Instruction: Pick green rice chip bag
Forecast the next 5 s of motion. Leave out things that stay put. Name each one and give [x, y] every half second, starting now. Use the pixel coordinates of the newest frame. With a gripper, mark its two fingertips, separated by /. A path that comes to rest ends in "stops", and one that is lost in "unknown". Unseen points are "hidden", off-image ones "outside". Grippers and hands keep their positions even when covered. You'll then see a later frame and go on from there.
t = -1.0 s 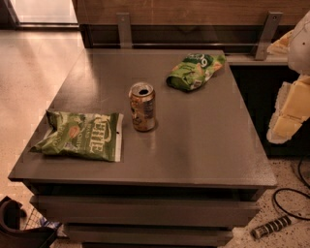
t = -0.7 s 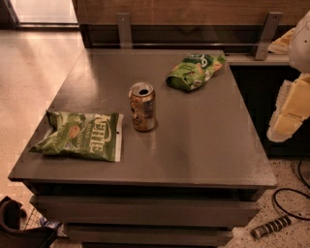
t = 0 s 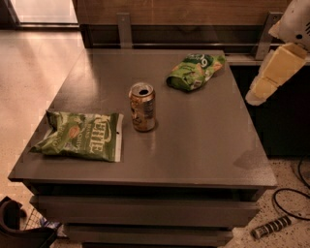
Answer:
robot gripper: [252, 101]/[270, 32] [225, 70]/[264, 38] [207, 58]/[259, 40] [199, 58]/[262, 49] [186, 47]/[248, 47] [171, 42]/[231, 50] [160, 51]/[217, 59] [164, 66]/[214, 70] [170, 74]/[207, 74] [171, 74]/[204, 75] [172, 74]/[203, 75]

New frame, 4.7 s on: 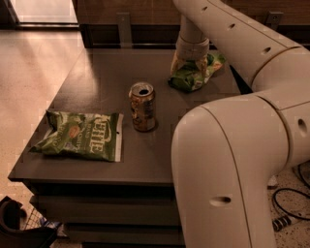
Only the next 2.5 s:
green rice chip bag: [195, 72] [195, 72] [200, 68] [207, 62] [215, 52] [223, 41]
robot gripper: [172, 74]/[203, 75] [172, 74]/[203, 75] [177, 69]/[208, 70] [184, 61]/[214, 63] [191, 51]/[223, 53] [198, 42]/[232, 45]

